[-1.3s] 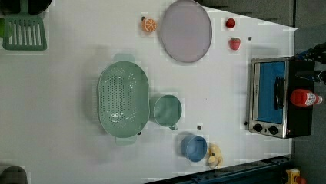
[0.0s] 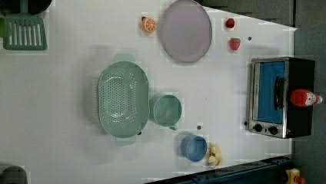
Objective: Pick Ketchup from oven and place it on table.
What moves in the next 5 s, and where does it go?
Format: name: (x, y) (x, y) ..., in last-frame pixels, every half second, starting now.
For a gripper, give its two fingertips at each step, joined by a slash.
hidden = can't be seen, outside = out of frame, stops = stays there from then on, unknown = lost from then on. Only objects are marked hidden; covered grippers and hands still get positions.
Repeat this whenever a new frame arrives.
red ketchup bottle: (305, 98) (305, 98) (305, 98) (292, 81) (279, 65) (262, 68) (243, 82) (227, 92) (220, 94) stops
black robot gripper: outside (320, 88)/(319, 109) (306, 86)/(307, 109) (287, 73)/(296, 93) (268, 60)/(286, 78) (250, 65)/(269, 81) (232, 78)/(249, 92) (219, 86)/(234, 100) (221, 80)/(231, 98) (268, 59)/(276, 82) outside

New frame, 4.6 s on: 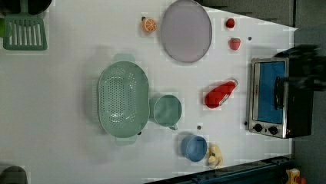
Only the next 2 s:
black robot gripper: (274, 56)/(282, 80) outside (294, 78)/(307, 102) (296, 76)/(309, 101) (297, 75)/(310, 100)

